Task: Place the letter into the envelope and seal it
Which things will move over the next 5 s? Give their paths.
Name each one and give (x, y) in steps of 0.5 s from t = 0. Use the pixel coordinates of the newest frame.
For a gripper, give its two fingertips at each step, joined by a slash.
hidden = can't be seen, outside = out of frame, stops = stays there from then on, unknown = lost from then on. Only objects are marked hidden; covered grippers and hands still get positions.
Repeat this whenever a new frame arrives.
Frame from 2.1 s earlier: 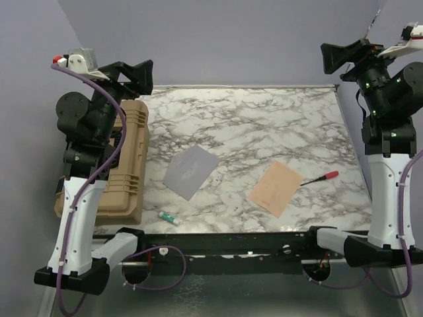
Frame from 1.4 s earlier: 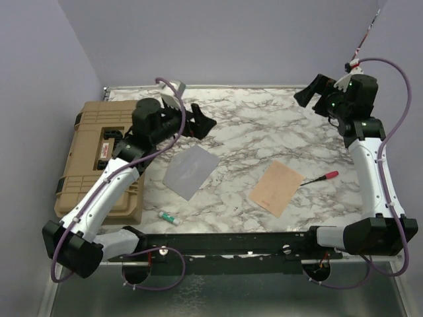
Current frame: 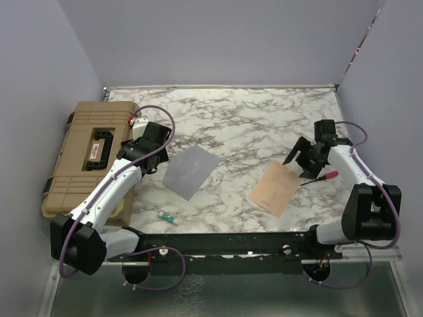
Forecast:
tan paper letter: (276, 188) (275, 188) (269, 185) (260, 179) (260, 179) (259, 178) (259, 171) (261, 152) (271, 105) (271, 91) (268, 97)
robot's left gripper: (136, 162)/(157, 156) (174, 155)/(195, 153) (220, 156)/(236, 158) (249, 165)/(253, 166) (250, 178)/(250, 178) (249, 178)/(249, 178) (249, 178)/(249, 178) (235, 146)/(252, 150) (238, 102)/(254, 107) (249, 98)/(254, 100) (251, 103)/(251, 103)
robot's right gripper: (285, 164)/(300, 176) (286, 180)/(300, 192) (276, 174)/(287, 185) (270, 167)/(278, 176) (273, 166)/(282, 174) (266, 163)/(273, 170) (267, 170)/(268, 171) (273, 144)/(273, 144) (284, 93)/(284, 93) (285, 86)/(285, 86) (286, 87)/(286, 86)

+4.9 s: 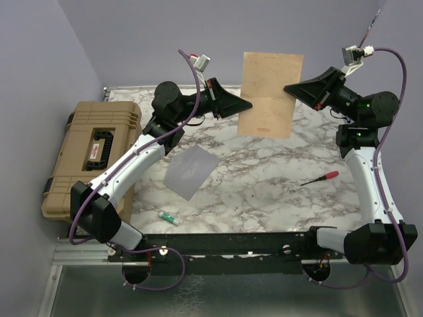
tan paper letter: (270, 95) (261, 105) (249, 111) (242, 132) (238, 144) (235, 144) (235, 142) (236, 130) (240, 126) (241, 135) (242, 134)
robot's left gripper: (251, 103)/(251, 103) (245, 95)/(245, 95) (245, 97)/(245, 97) (243, 121)/(243, 121) (241, 130)/(241, 130) (235, 122)/(235, 122) (234, 122)/(234, 122) (214, 119)/(215, 122) (209, 115)/(220, 127) (231, 126)/(238, 148) (237, 135)/(238, 141)
robot's right gripper: (286, 86)/(286, 86) (287, 103)/(285, 95) (288, 102)/(291, 92) (259, 128)/(260, 113) (252, 148)/(249, 137) (251, 145)/(251, 143) (249, 143)/(248, 140) (247, 133)/(247, 133) (249, 123)/(249, 122) (245, 132)/(245, 132) (245, 131)/(245, 131)

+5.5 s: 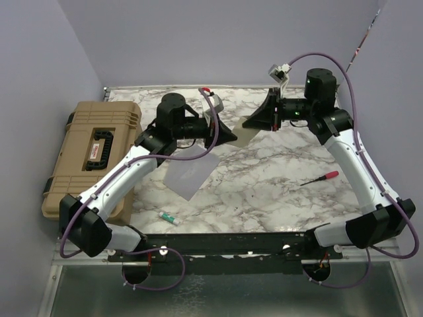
tan paper letter: (243, 132) (245, 119) (245, 109) (244, 106) (245, 112) (230, 141) (226, 138) (236, 130) (248, 129) (252, 148) (251, 159)
grey envelope: (190, 172) (190, 172) (190, 172) (190, 172) (190, 172) (190, 172) (199, 167) (218, 159) (227, 158) (225, 161) (222, 164)
robot's left gripper: (237, 137)/(237, 137) (240, 127)/(240, 127) (241, 115)/(241, 115) (241, 115)/(241, 115) (210, 133)/(226, 132) (165, 191)/(183, 183) (174, 180)/(190, 174) (195, 157)/(211, 157) (203, 141)/(218, 141) (193, 157)/(209, 156) (193, 163)/(209, 159)
robot's right gripper: (243, 124)/(244, 123) (251, 115)/(263, 107) (248, 112)/(251, 108) (248, 106)/(248, 106) (248, 111)/(248, 111) (229, 142)/(229, 142) (226, 136)/(226, 136) (237, 129)/(237, 129) (255, 115)/(256, 115) (253, 152)/(253, 152) (256, 148)/(256, 148)

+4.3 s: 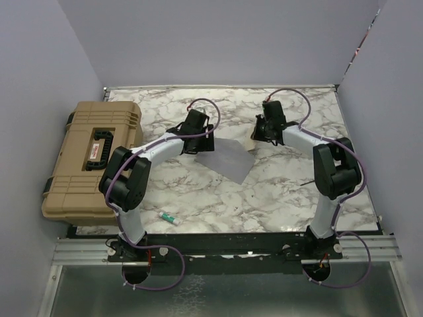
tan paper letter: (250, 141) (254, 158) (245, 159) (236, 159) (231, 158) (232, 159) (233, 160) (232, 160) (228, 160) stops
robot's left gripper: (196, 148)/(213, 148) (192, 163)/(208, 159) (198, 163)/(210, 160) (204, 165)/(215, 163) (206, 164)/(217, 163) (206, 164)/(217, 162) (207, 164)/(216, 162) stops
robot's right gripper: (253, 137)/(253, 137) (257, 155)/(257, 155) (246, 149)/(246, 149) (237, 157)/(237, 158) (229, 158)/(229, 158) (226, 155)/(238, 159) (234, 156)/(239, 157) (234, 159)/(239, 160) (228, 160)/(230, 160) (223, 157)/(229, 159) (221, 156)/(226, 158)

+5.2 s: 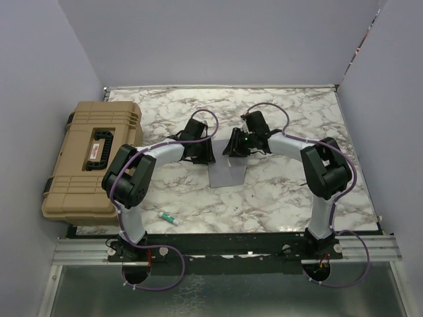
robot's left gripper: (208, 162)/(215, 161) (191, 148)/(206, 146) (166, 133)/(187, 127) (147, 122)/(169, 112) (141, 124)/(163, 114) (138, 130)/(160, 119) (139, 130)/(161, 120) (158, 134)/(179, 127) (198, 144)/(209, 142) (207, 149)/(211, 148) (208, 149)/(210, 149)
robot's right gripper: (224, 153)/(229, 155) (246, 138)/(254, 140) (236, 151)/(243, 150) (178, 204)/(183, 193) (167, 220)/(170, 208) (172, 227)/(174, 218) (178, 211)/(178, 210) (198, 176)/(199, 175) (208, 152)/(209, 151) (212, 149)/(212, 149) (209, 152)/(210, 152)

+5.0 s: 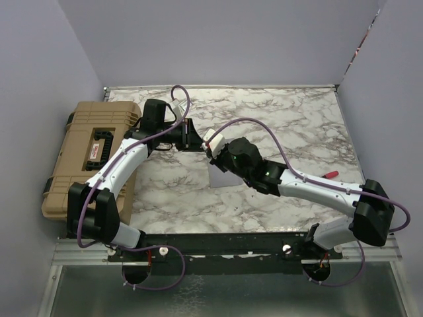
green and white glue stick: hidden (210, 143) (217, 110) (216, 106) (216, 104) (216, 104) (215, 104) (215, 104) (198, 100) (192, 106) (198, 115)
robot's left gripper: (208, 149)/(210, 149) (209, 139)/(210, 139) (217, 109)/(217, 107) (217, 104)/(218, 102) (215, 102)/(215, 101) (215, 103)/(215, 101) (215, 103)/(215, 101) (215, 103)/(215, 102) (195, 99)/(195, 97) (190, 105)/(191, 103) (197, 114)/(198, 112)
robot's right gripper: (210, 152)/(210, 152) (214, 145)/(229, 131) (224, 107)/(231, 111) (219, 105)/(219, 109) (222, 106)/(222, 109) (221, 106)/(221, 109) (220, 106)/(221, 110) (220, 107)/(220, 108) (238, 106)/(238, 106) (258, 109)/(260, 110) (275, 153)/(277, 154)

